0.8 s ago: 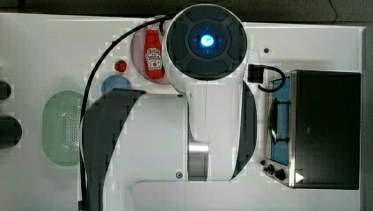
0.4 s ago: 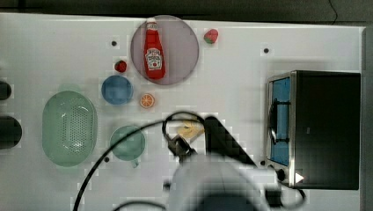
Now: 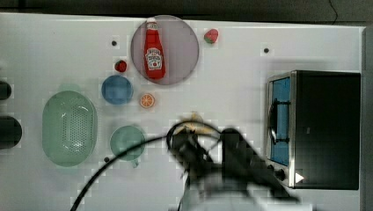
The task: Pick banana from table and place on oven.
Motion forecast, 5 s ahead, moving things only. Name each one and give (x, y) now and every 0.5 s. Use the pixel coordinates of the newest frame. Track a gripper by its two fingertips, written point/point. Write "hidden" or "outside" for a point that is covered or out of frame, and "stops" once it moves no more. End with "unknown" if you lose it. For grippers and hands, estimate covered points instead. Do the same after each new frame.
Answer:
yellow peeled banana: (192, 127) hidden (192, 127) (192, 127) (192, 127) hidden hidden hidden (221, 103) (281, 114) (329, 131)
gripper: (222, 178)/(191, 139) (212, 136)/(192, 110) (206, 129)/(189, 107) (202, 130)/(186, 110) (202, 139)/(187, 121) (198, 132)/(193, 124) (195, 128)/(190, 122) (201, 134)/(195, 126) (223, 114)/(213, 99) (286, 126)/(279, 114) (338, 153)/(330, 143)

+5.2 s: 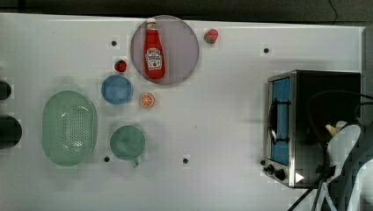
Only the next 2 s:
yellow peeled banana: (343, 138) hidden hidden hidden (320, 150)
gripper: (352, 154)/(342, 143) (358, 147)/(332, 125) (337, 144)/(308, 120) (262, 142)/(228, 110) (212, 163)/(175, 125)

